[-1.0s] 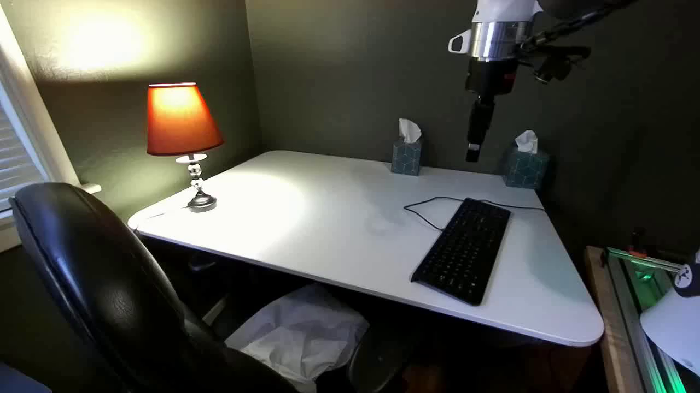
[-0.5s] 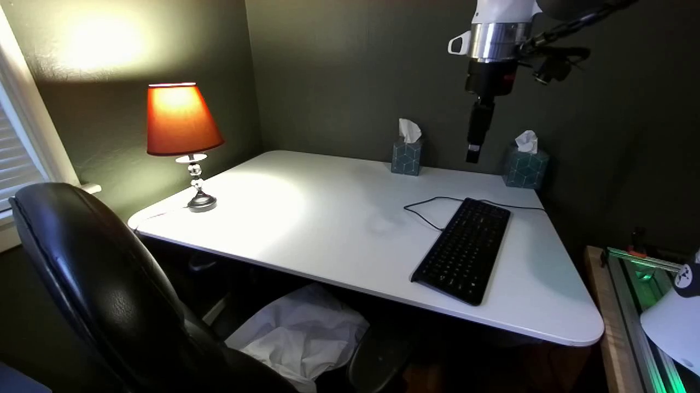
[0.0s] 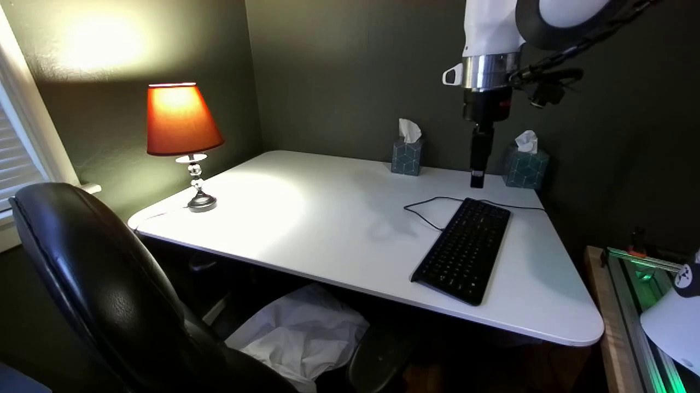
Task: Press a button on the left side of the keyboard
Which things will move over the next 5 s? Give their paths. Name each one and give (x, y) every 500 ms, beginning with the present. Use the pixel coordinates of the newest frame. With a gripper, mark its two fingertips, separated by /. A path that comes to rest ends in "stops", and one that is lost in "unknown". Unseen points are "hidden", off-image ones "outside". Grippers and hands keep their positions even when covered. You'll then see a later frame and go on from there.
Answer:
gripper: (480, 169)/(477, 186) (485, 201)/(483, 215) (484, 222)/(484, 226) (476, 229)/(476, 230) (473, 238)/(473, 238) (468, 244)/(468, 244) (466, 250)/(466, 251) (463, 254)/(463, 254) (460, 257)/(460, 258) stops

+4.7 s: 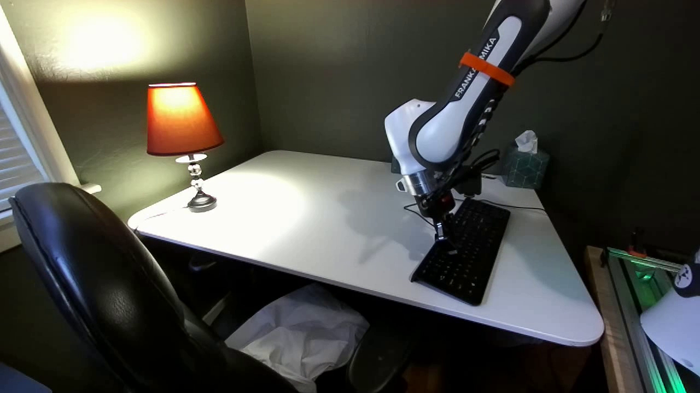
gripper: (458, 260)/(458, 260) (454, 261)/(454, 261) (453, 261)/(453, 261) (452, 260)/(452, 260) (451, 261)/(451, 261) (451, 261)/(451, 261) (451, 261)/(451, 261) (451, 260)/(451, 260) (449, 255)/(448, 258) (450, 240)/(448, 254) (448, 223)/(444, 241)

